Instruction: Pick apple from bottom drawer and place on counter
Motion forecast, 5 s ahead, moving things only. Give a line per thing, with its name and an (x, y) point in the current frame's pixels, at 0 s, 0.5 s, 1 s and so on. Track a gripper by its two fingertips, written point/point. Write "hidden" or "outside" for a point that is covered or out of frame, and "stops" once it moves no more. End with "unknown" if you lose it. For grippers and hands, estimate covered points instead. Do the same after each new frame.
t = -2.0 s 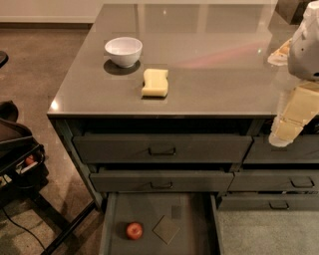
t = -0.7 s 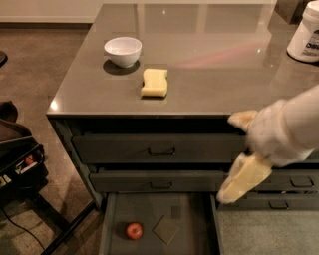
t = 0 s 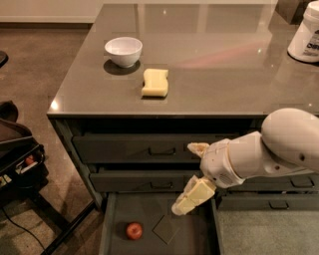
white robot gripper with yellowish fingers: (188, 146)/(175, 212) (180, 165)/(162, 230) (162, 181)/(144, 242) (163, 183)/(143, 240) (160, 186)/(140, 244) (158, 185)/(139, 239) (156, 190)/(137, 243) (154, 193)/(133, 241) (151, 194)/(130, 236) (149, 196)/(127, 237) (145, 201)/(121, 241)

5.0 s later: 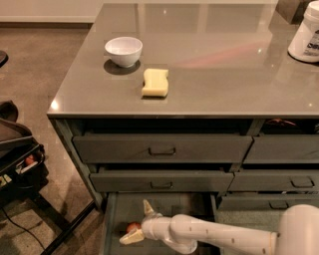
red apple: (134, 231) (134, 231) (134, 231) (134, 231) (134, 231) (133, 232) (131, 234) (134, 235) (142, 238) (151, 241) (163, 245)
white robot gripper with yellowish fingers: (145, 201)/(121, 241) (141, 207)/(117, 247) (136, 214)/(113, 253) (138, 216)/(115, 253) (142, 217)/(119, 253) (138, 220)/(121, 246) (134, 224)/(123, 242) (137, 224)/(126, 243) (145, 227)/(134, 248) (152, 229)/(143, 252) (164, 232)/(157, 253)

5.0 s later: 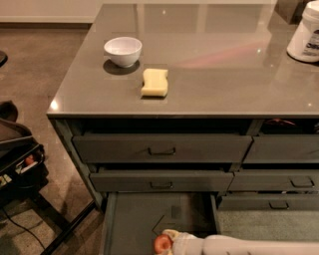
red apple: (163, 245) (172, 243) (180, 233) (190, 228) (200, 224) (208, 218) (210, 208) (222, 189) (227, 173) (225, 137) (217, 86)
white robot gripper with yellowish fingers: (164, 232)/(157, 253) (173, 229)/(165, 253) (180, 220)/(172, 246) (189, 215)/(183, 243) (197, 210)/(193, 240) (203, 202)/(201, 235) (204, 190)/(202, 227) (213, 168)/(211, 211) (216, 149)/(215, 197) (213, 113)/(215, 162) (206, 61)/(212, 113)

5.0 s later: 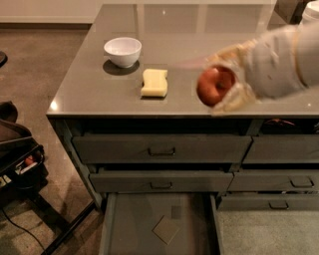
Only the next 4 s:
red apple: (217, 86) (207, 74) (205, 66) (199, 64) (191, 70) (186, 72) (186, 70) (196, 65) (205, 61)
white robot gripper with yellowish fingers: (206, 61)/(212, 113) (195, 49)/(202, 101) (192, 43)/(200, 92) (187, 45)/(195, 85) (181, 54)/(190, 88) (177, 57)/(184, 89) (177, 55)/(184, 87) (178, 45)/(188, 93) (179, 34)/(192, 100)

